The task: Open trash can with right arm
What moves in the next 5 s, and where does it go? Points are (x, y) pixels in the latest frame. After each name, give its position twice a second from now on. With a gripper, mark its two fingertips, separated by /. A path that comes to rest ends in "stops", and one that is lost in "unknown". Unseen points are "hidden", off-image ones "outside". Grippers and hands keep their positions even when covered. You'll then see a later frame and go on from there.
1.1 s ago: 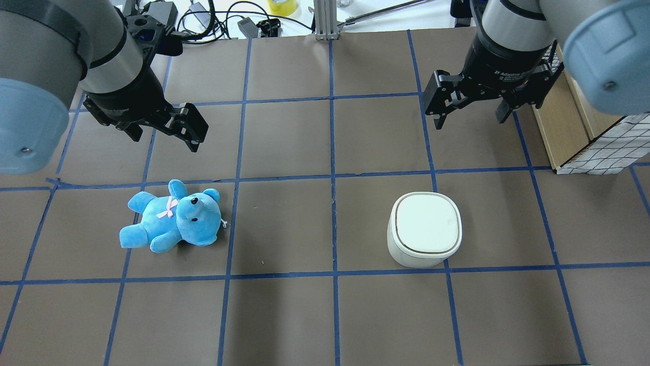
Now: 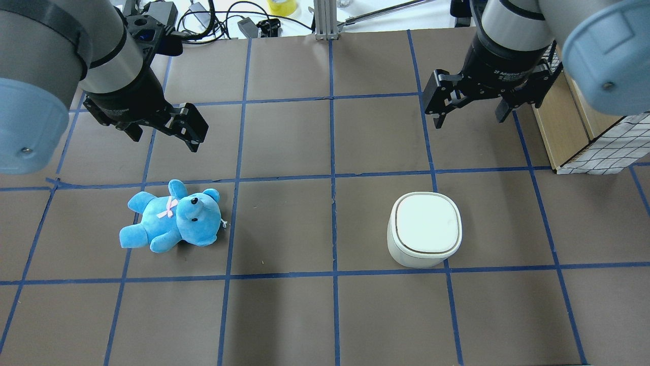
right gripper: (439, 127)/(501, 121) (438, 128)/(500, 122) (438, 129)/(500, 123) (437, 131)/(500, 125) (437, 133)/(499, 129) (441, 139)/(493, 136) (446, 160)/(477, 158) (452, 189)/(457, 189) (449, 209)/(453, 209) (449, 217)/(453, 217) (449, 223)/(452, 223)

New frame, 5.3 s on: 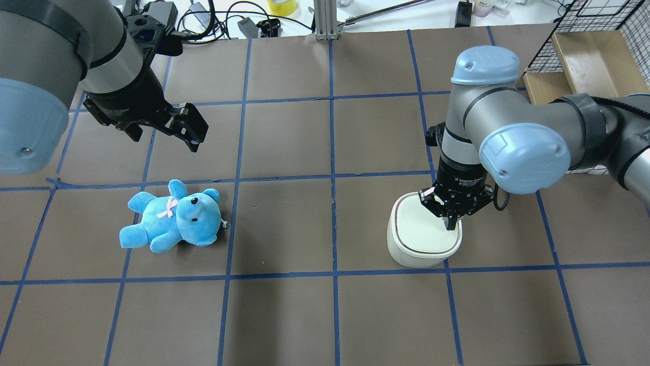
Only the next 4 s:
right gripper: (449, 228)/(452, 228) (445, 205)/(460, 205) (442, 183)/(468, 183) (438, 161)/(476, 161) (436, 135)/(489, 134) (436, 122)/(497, 122) stops

